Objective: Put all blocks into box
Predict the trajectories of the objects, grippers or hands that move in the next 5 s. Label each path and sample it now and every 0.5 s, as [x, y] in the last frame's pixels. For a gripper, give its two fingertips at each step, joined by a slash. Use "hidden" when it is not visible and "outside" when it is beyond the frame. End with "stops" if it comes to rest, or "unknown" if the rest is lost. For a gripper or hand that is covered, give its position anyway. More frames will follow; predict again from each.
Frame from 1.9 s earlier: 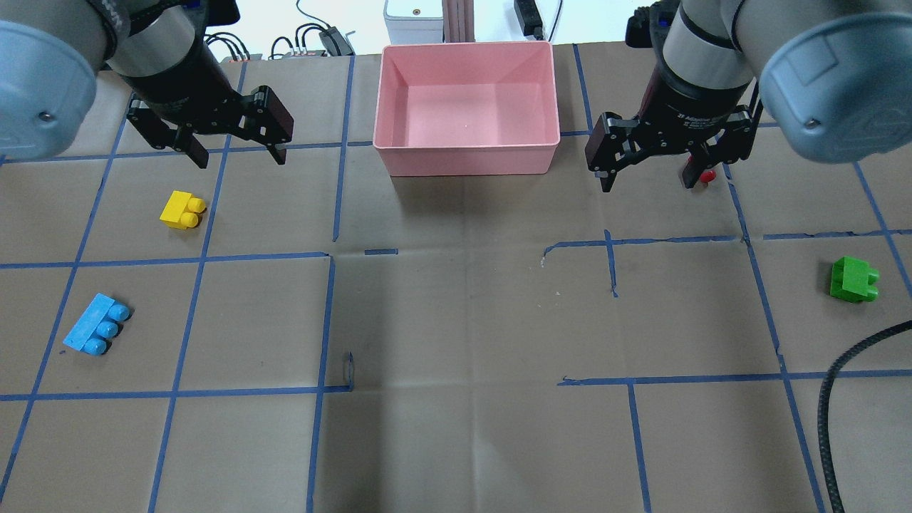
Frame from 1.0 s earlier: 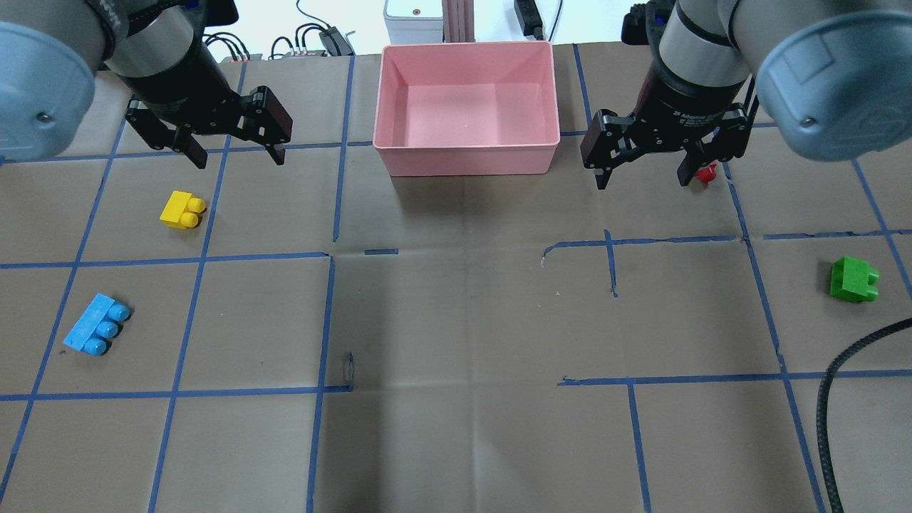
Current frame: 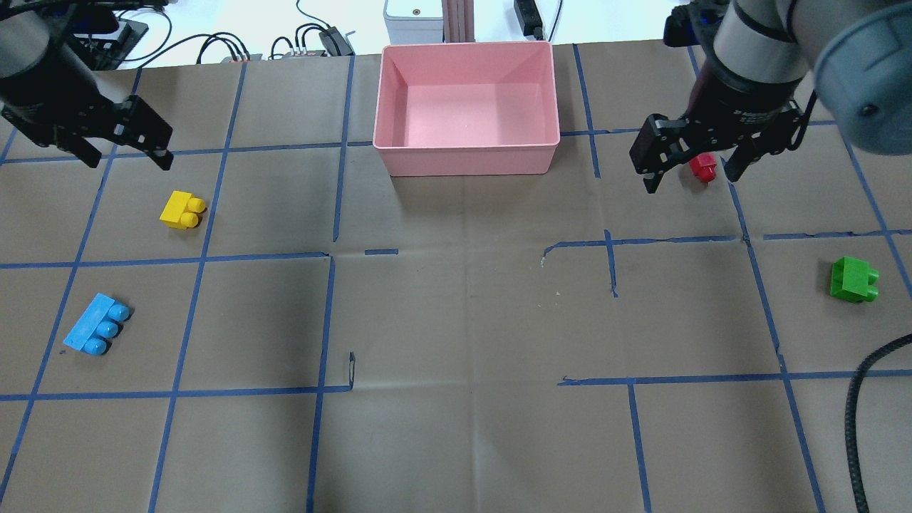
robot's left gripper: [99, 165]/[165, 166] outside/[19, 222] outside [2, 253]/[42, 272] [49, 279]/[91, 297] [83, 294]/[121, 310] [92, 301]/[129, 317] [95, 304]/[131, 321] [93, 310]/[129, 327] [94, 312]/[127, 328] [96, 317]/[127, 331]
robot's right gripper: [654, 187]/[729, 177] [814, 179]/[886, 168] [872, 193]/outside [857, 223]/outside [842, 253]/[900, 250] [845, 271]/[902, 271] [840, 281]/[895, 283] [844, 287]/[897, 290] [846, 282]/[899, 285] [843, 280]/[894, 283] [849, 281]/[885, 282]

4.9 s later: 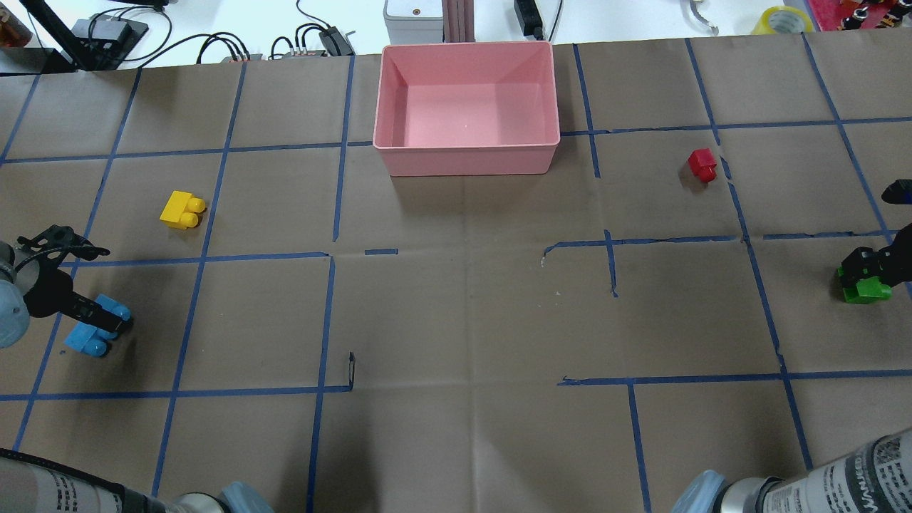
blue block: [98, 326] [94, 324] [86, 323] [60, 298] [33, 265] [62, 200] [114, 135] [254, 89] [358, 72] [404, 102] [431, 126]
green block: [864, 282] [873, 273] [889, 216] [706, 132] [529, 57] [485, 87] [453, 124] stops
robot's left gripper: [97, 314]/[127, 329] [94, 321]/[120, 333] [86, 321]/[111, 333] [72, 314]/[98, 326] [33, 257]/[62, 270] [19, 172]/[53, 183] [113, 131]/[150, 131] [235, 79]/[272, 71] [369, 78]/[402, 68] [417, 109]/[447, 99] [412, 101]/[455, 87]
robot's right gripper: [847, 282]/[884, 284] [859, 263]/[897, 262] [868, 181]/[909, 174] [706, 99]/[738, 82] [507, 62]/[533, 45] [448, 63]/[481, 42] [482, 52]/[522, 29] [640, 62]/[689, 45] [707, 112]/[755, 99] [695, 155]/[738, 146] [687, 174]/[725, 168]

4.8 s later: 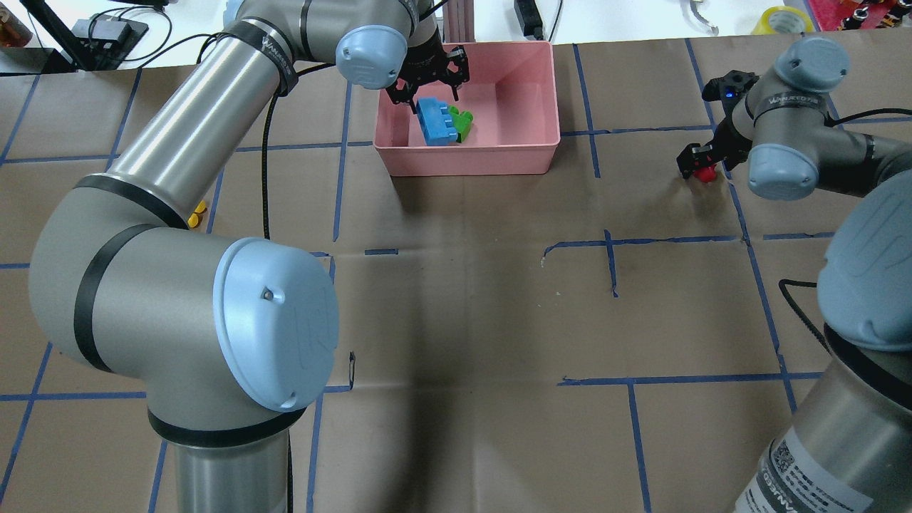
yellow block: [182, 209] [182, 209] [182, 209] [182, 209] [182, 209] [182, 210] [182, 211] [181, 213] [176, 208] [164, 191] [159, 167]
blue block: [436, 123] [420, 133] [408, 141] stops
red block: [703, 165] [705, 165] [700, 160] [676, 139] [651, 119] [619, 103] [549, 116] [478, 129] [434, 137] stops
robot's left gripper: [417, 108]/[452, 96] [388, 72]/[437, 55] [263, 49]/[320, 35] [135, 101]/[191, 97] [98, 158]/[147, 163] [129, 187]/[171, 196] [151, 194]/[189, 206] [169, 203]/[204, 214] [176, 209]/[206, 218] [175, 203]/[198, 210] [141, 162]/[169, 167]
robot's right gripper: [687, 171]/[728, 164] [697, 172]/[714, 169] [699, 169]/[716, 166] [711, 146]/[729, 143] [703, 117]/[723, 115] [586, 106]/[606, 107] [471, 89]/[489, 91] [450, 67]/[478, 69] [467, 79]/[517, 78] [529, 119]/[587, 115] [582, 153]/[653, 140]

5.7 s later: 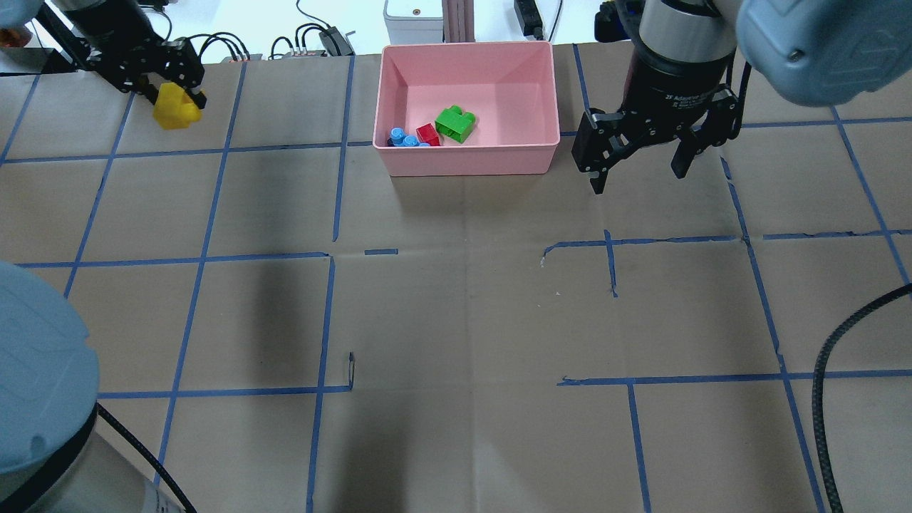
yellow block: [175, 105] [365, 65] [415, 79] [417, 88] [415, 95] stops
robot's left gripper: [223, 90]/[259, 83] [357, 69]/[391, 59] [414, 96]/[443, 87] [407, 93]/[449, 80] [335, 67]/[389, 57] [247, 117]/[311, 110] [223, 165]/[291, 164] [206, 161]/[275, 160] stops
robot's right gripper: [603, 198]/[678, 184] [608, 224]/[684, 210] [608, 228]/[684, 213] stops

